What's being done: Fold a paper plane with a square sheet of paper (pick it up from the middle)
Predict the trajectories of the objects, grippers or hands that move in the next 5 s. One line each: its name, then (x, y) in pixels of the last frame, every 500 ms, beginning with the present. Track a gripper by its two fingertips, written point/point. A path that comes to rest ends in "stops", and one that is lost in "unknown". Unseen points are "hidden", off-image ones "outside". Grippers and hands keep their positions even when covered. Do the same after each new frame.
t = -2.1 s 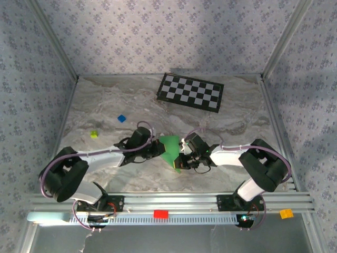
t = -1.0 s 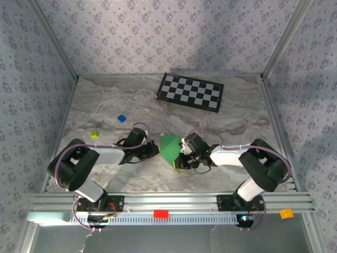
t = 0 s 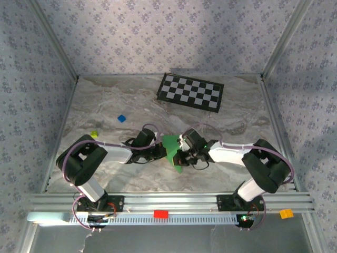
robot's left gripper: (167, 154)/(167, 154) (167, 154)/(167, 154) (166, 154)/(166, 154) (166, 154)/(166, 154) (164, 154)/(164, 154) (164, 155)/(164, 155) (161, 156)/(163, 155) (153, 153)/(158, 150) (152, 153)/(157, 149) (152, 154)/(158, 149) (154, 153)/(160, 148)
robot's right gripper: (174, 163)/(174, 163) (170, 163)/(171, 163) (178, 171)/(179, 171) (186, 166)/(187, 166) (187, 161)/(191, 161) (180, 158)/(184, 159) (177, 157)/(182, 157) (174, 155)/(179, 155) (174, 155)/(177, 155) (175, 153)/(176, 153) (177, 152)/(177, 152)

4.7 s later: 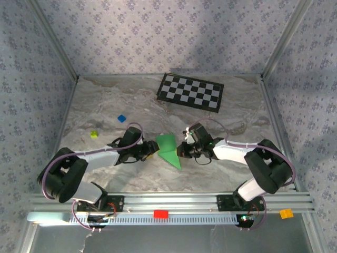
green paper sheet: (168, 149) (168, 149) (168, 148) (169, 147) (167, 146) (165, 146) (164, 146) (162, 146) stops
robot's left gripper: (153, 154)/(159, 149) (155, 151)/(161, 146) (157, 150)/(162, 146) (162, 146)/(163, 145) (159, 143)/(159, 143) stops
robot's right gripper: (177, 153)/(177, 153) (177, 152)/(177, 152) (178, 151)/(178, 151) (178, 152)/(179, 152) (179, 153)/(185, 154) (166, 159)/(172, 154) stops

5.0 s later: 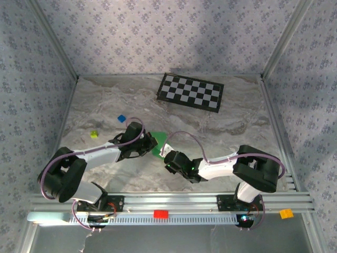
robot's left gripper: (157, 144)/(157, 144) (156, 145)/(158, 143) (150, 145)/(157, 139) (151, 144)/(154, 141) (155, 145)/(155, 144) (157, 145)/(158, 144) (157, 147)/(157, 147) (156, 149)/(156, 149) (156, 149)/(156, 149) (157, 145)/(157, 145) (162, 144)/(162, 144)

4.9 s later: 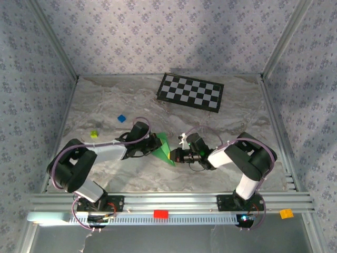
robot's right gripper: (169, 156)/(169, 156) (169, 156)/(169, 156) (169, 156)/(169, 156) (169, 156)/(169, 156) (169, 156)/(169, 156) (169, 156)/(169, 156) (170, 158)/(172, 158) (171, 158)/(172, 158) (173, 160)/(173, 160) stops

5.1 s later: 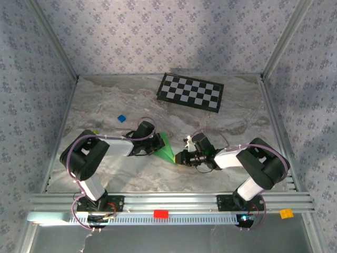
robot's right gripper: (174, 161)/(176, 161) (176, 162)/(177, 162) (175, 162)/(177, 162) (175, 162)/(177, 163) (175, 163)/(177, 163) (175, 163)/(178, 163) (176, 163)/(178, 163) (177, 163)/(178, 163) (178, 159)/(181, 159) (166, 156)/(167, 156) (168, 159)/(169, 159)

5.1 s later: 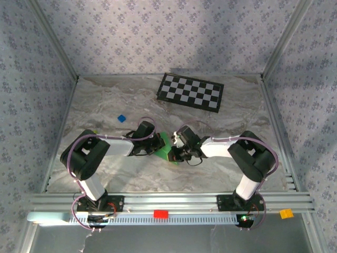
robot's right gripper: (169, 159)/(169, 159) (171, 161)/(172, 161) (177, 165)/(177, 165) (171, 154)/(172, 154) stops

